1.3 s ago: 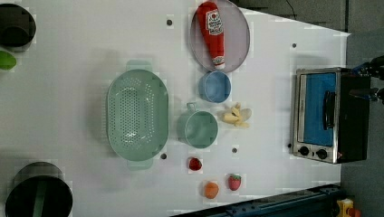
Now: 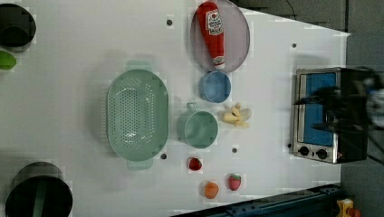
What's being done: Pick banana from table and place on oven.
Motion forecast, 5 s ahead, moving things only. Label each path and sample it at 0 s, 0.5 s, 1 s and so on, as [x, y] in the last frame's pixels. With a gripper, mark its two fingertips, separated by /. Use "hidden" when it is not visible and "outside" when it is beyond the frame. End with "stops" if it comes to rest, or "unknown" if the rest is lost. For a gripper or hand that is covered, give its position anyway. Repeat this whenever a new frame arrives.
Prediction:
peeled toy banana: [236, 116] [236, 116] [236, 116] [238, 116] [243, 111] [273, 100] [339, 87] [376, 92] [375, 104] [367, 114] [361, 123]
black robot gripper: [294, 103]/[312, 126] [267, 102]/[282, 123] [243, 106]/[257, 125] [229, 114]/[241, 129] [231, 116]/[239, 123] [259, 107]/[267, 114] [324, 94]/[333, 104] [365, 97]/[373, 108] [370, 103]/[379, 115] [369, 104]/[379, 119] [368, 105]/[380, 122]

